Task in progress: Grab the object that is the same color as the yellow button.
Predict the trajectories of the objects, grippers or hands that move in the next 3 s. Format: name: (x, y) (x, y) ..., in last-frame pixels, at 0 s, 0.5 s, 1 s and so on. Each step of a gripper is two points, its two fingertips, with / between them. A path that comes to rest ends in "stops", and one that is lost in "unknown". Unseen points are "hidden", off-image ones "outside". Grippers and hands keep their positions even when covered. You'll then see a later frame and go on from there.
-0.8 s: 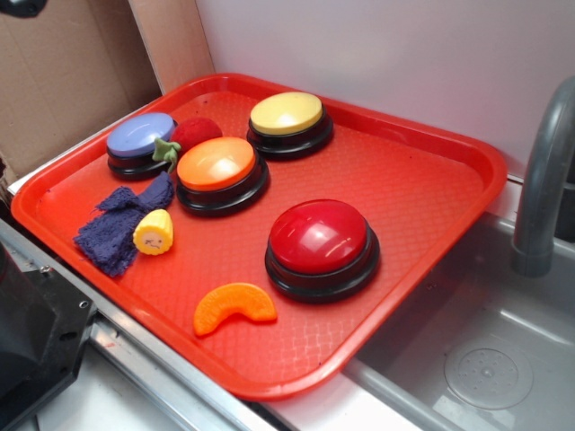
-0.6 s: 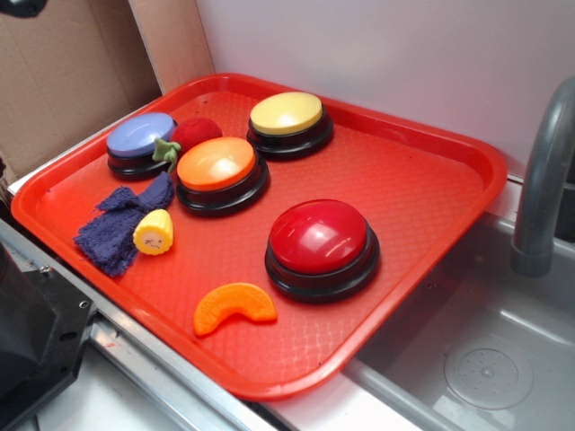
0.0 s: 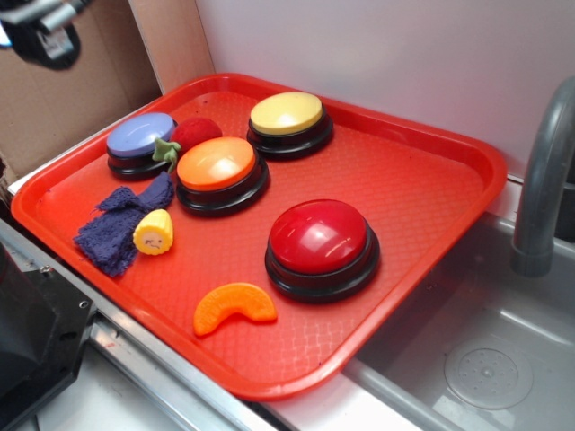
robot's right gripper: (16, 45)/(62, 59) (73, 117)/(124, 127) (102, 162)/(161, 169) (116, 207)/(181, 206) (127, 237)/(192, 234) (142, 241)/(192, 239) (140, 228)/(189, 228)

